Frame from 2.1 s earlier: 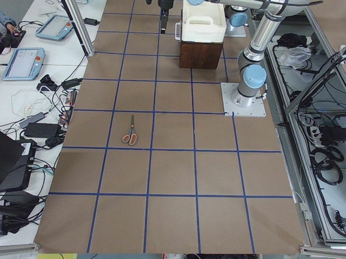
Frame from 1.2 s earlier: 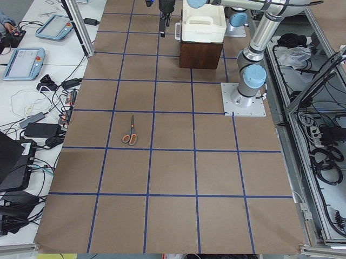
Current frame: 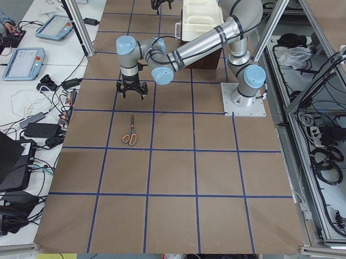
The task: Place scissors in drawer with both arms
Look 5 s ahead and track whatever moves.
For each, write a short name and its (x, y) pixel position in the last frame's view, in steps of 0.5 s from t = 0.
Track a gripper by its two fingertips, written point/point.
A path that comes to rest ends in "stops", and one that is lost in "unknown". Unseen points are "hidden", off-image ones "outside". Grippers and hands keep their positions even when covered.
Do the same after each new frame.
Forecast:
orange-handled scissors: (130, 134) (130, 134) (130, 134) (130, 134) (130, 134) (130, 134) (130, 134) (130, 134) (128, 132) (127, 131) (127, 121)
robot's left gripper: (127, 97)/(143, 98) (122, 114)/(137, 118) (125, 126)/(140, 128) (127, 130)/(142, 130) (125, 130)/(140, 131) (125, 130)/(139, 132) (127, 131)/(137, 132) (129, 132)/(135, 132) (128, 131)/(134, 131) (128, 128)/(133, 128) (127, 118)/(132, 118)
robot's right gripper: (159, 15)/(170, 10) (160, 26)/(172, 22) (161, 32)/(173, 28) (162, 35)/(173, 32) (163, 35)/(174, 31) (165, 35)/(176, 31) (166, 36)/(177, 32) (167, 38)/(178, 33) (168, 39)/(178, 34) stops

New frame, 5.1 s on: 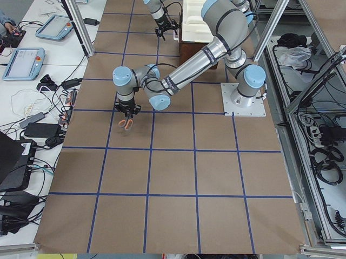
orange-handled scissors: (127, 119) (132, 100) (138, 81) (143, 62) (147, 56) (151, 50) (154, 46) stops
wooden drawer with white handle: (193, 36) (190, 36) (187, 36) (184, 36) (179, 36) (174, 36) (169, 36) (166, 36) stops
robot's left gripper: (127, 116)/(132, 117) (130, 105)/(135, 106) (136, 81)/(141, 82) (145, 55)/(150, 56) (151, 41)/(156, 42) (152, 45)/(158, 45) stops
robot's right gripper: (166, 41)/(177, 36) (163, 41)/(174, 37) (159, 41)/(171, 37) (155, 41)/(167, 37) (151, 41)/(163, 36) (148, 40)/(159, 35) (145, 40)/(156, 35) (142, 40)/(153, 36) (141, 40)/(152, 36) (140, 41)/(152, 37) (139, 36)/(151, 32)

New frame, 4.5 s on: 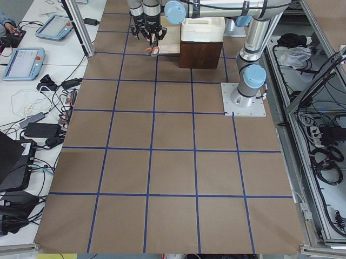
orange-handled scissors: (153, 46) (153, 46) (154, 44) (156, 40) (157, 36) (160, 33) (163, 33) (166, 35) (168, 37) (169, 38) (170, 40)
robot's left gripper: (152, 46)/(157, 46) (152, 46)/(157, 46) (151, 45)/(157, 45) (155, 38)/(160, 38) (157, 34)/(162, 34) (158, 31)/(163, 31) (162, 32)/(167, 32) (165, 35)/(170, 35) (167, 37)/(171, 37) stops
robot's right gripper: (140, 41)/(152, 37) (139, 35)/(151, 31) (140, 27)/(152, 23) (144, 13)/(154, 7) outside outside outside outside outside outside outside

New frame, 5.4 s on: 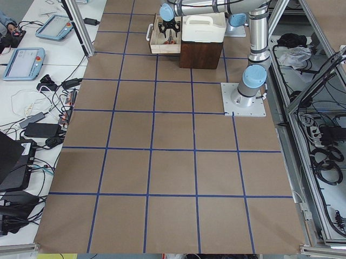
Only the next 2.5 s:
robot's left gripper: (166, 39)/(175, 38) (155, 24)/(168, 23) (145, 23)/(159, 20) (150, 38)/(156, 28) (163, 43)/(164, 32) (163, 43)/(164, 32)

